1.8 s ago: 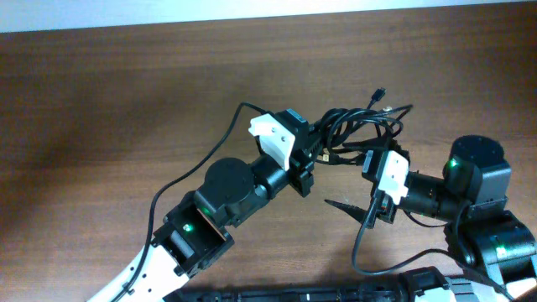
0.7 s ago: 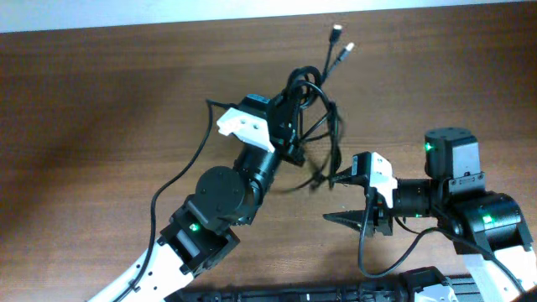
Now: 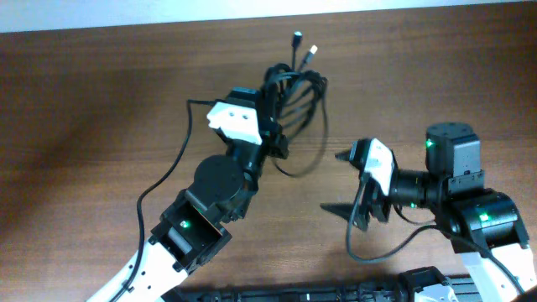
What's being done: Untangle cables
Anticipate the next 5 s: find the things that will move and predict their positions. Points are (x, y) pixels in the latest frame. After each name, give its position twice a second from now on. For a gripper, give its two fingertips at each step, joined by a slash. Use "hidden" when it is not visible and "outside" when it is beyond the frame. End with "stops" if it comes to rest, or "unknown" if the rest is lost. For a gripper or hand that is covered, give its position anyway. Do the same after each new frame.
tangled black cables: (294, 102) (319, 120) (329, 128) (325, 129) (321, 130) (338, 146) (359, 166) (333, 147) (306, 129) (271, 117) (275, 130)
robot's left gripper: (273, 86)/(274, 87) (303, 104)/(304, 104) (312, 110)/(313, 110) (304, 105)/(305, 105) (283, 101)/(283, 101) (315, 135)/(316, 135) (329, 166)/(330, 167) (308, 141)/(308, 142) (264, 110)/(265, 110) (233, 93)/(234, 93) (252, 98)/(253, 98)
robot's right gripper: (322, 202)/(335, 154) (318, 139)/(334, 119) (324, 118)/(328, 117) (324, 115)/(324, 115) (320, 123)/(320, 123) (348, 103)/(348, 103) (378, 90)/(378, 90) (382, 103)/(382, 103) (374, 119)/(374, 119) (371, 124)/(366, 108) (369, 113)/(369, 105)

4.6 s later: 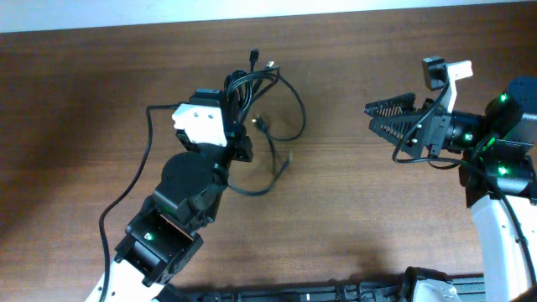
tangled black cables: (262, 117) (279, 133) (307, 148) (322, 172) (337, 195) (349, 208) (356, 201) (360, 188) (365, 175) (366, 168) (360, 168)
robot's left gripper: (231, 92)/(232, 93) (252, 102)/(253, 102) (298, 118)/(298, 119) (342, 163)/(342, 164) (347, 166)/(347, 167) (358, 172)/(358, 173) (341, 118)/(361, 169) (319, 118)/(351, 118) (344, 135)/(364, 125) (348, 131)/(363, 120) (356, 129)/(368, 121)
robot's right gripper: (371, 124)/(366, 108) (369, 109)/(371, 105) (368, 138)/(395, 122) (362, 177)/(389, 134) (360, 193)/(373, 154) (367, 174)/(367, 173) (374, 158)/(374, 157) (398, 120)/(398, 120) (398, 104)/(399, 104) (393, 106)/(393, 106) (379, 110)/(379, 110)

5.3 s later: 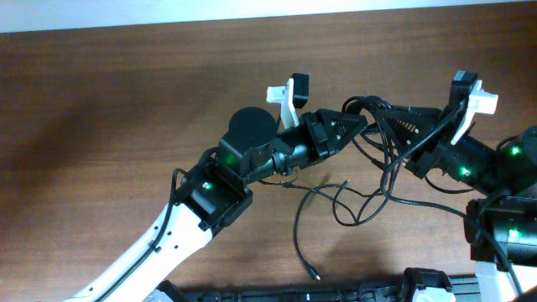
tangled black cables: (357, 168) (357, 168) (344, 171) (331, 174) (322, 171) (318, 164) (316, 157) (317, 153) (322, 149) (326, 141) (322, 137)
robot's left gripper: (356, 127)/(365, 121) (355, 122)/(360, 118) (357, 118)/(359, 117) (345, 109)/(346, 109) (309, 108)/(309, 108) (316, 113)/(316, 113) (313, 113)/(313, 113) (299, 114)/(299, 114) (286, 114)/(299, 111) (285, 124)/(323, 116) (285, 125)/(314, 106)
robot's right gripper: (378, 110)/(378, 110) (377, 110)/(378, 110) (377, 111)/(377, 110) (363, 130)/(383, 103) (355, 142)/(386, 123) (333, 148)/(354, 119) (342, 125)/(343, 125) (350, 122)/(351, 122) (354, 116)/(354, 116) (352, 101)/(352, 101) (339, 103)/(339, 103)

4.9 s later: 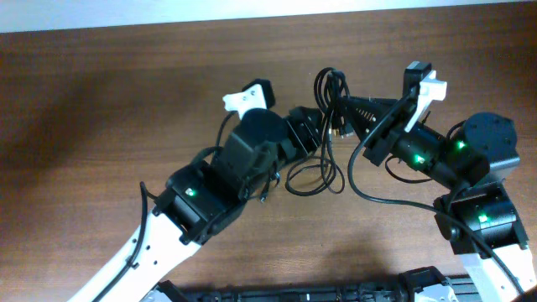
tangled black cables: (323, 135) (318, 143) (320, 145) (312, 145) (298, 143) (298, 141) (314, 140) (314, 135) (301, 130) (306, 137) (310, 143)
robot's left gripper: (290, 127)/(319, 113) (294, 124)/(323, 103) (302, 127)/(328, 108) (314, 120)/(318, 118) (293, 106)/(293, 106) (269, 90)/(269, 90) (311, 101)/(311, 101) (305, 101)/(305, 101) (268, 101)/(268, 101) (245, 108)/(245, 108) (292, 116)/(292, 116)
robot's right gripper: (341, 100)/(342, 100) (334, 107)/(334, 106) (332, 109)/(332, 109) (333, 107)/(333, 106) (337, 103)/(337, 103) (335, 128)/(354, 102) (333, 132)/(345, 113) (339, 123)/(339, 122) (342, 119)/(343, 118) (331, 138)/(345, 109) (335, 137)/(339, 124)

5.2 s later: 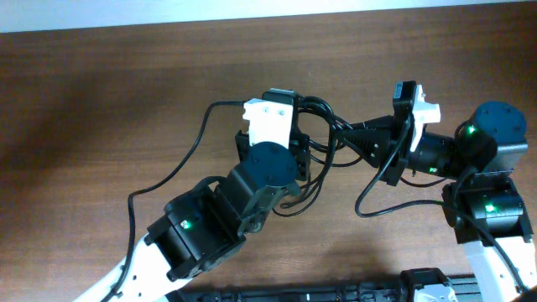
tangled black cables: (312, 146) (313, 143) (315, 143) (313, 147) (302, 149) (294, 151) (294, 154) (296, 158) (300, 144) (299, 137) (296, 133)
robot's left gripper: (295, 114)/(295, 114) (296, 112)/(296, 112) (296, 114)/(296, 114) (285, 115)/(285, 115) (270, 114)/(270, 114) (257, 111)/(257, 111) (263, 112)/(263, 112) (264, 116)/(264, 116) (272, 101)/(272, 101) (254, 98)/(254, 98) (262, 94)/(262, 94)
robot's right gripper: (337, 131)/(337, 131) (336, 133)/(337, 130) (339, 126)/(339, 125) (347, 121)/(347, 121) (345, 123)/(359, 114) (335, 130)/(359, 108) (333, 131)/(355, 101) (342, 107)/(369, 87) (330, 139)/(352, 125) (335, 129)/(363, 117) (332, 153)/(348, 118)

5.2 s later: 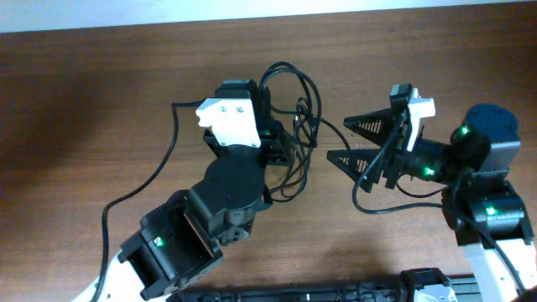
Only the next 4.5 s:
tangled black cables: (294, 132) (302, 129) (308, 131) (303, 133) (300, 148) (304, 151) (323, 132) (326, 122) (330, 119) (332, 113)
robot's left gripper: (265, 90)/(265, 90) (272, 86)/(272, 86) (287, 86)/(287, 86) (260, 94)/(268, 94) (244, 104)/(276, 105) (225, 103)/(283, 104) (238, 123)/(295, 149) (227, 117)/(277, 130) (304, 98)/(338, 116) (334, 103)/(337, 105)
robot's right gripper: (329, 153)/(344, 122) (316, 154)/(328, 127) (319, 141)/(319, 140) (316, 140)/(316, 139) (317, 151)/(317, 150) (319, 156)/(318, 155) (349, 122)/(349, 122) (354, 113)/(354, 112) (357, 109)/(357, 109) (359, 106)/(359, 105)

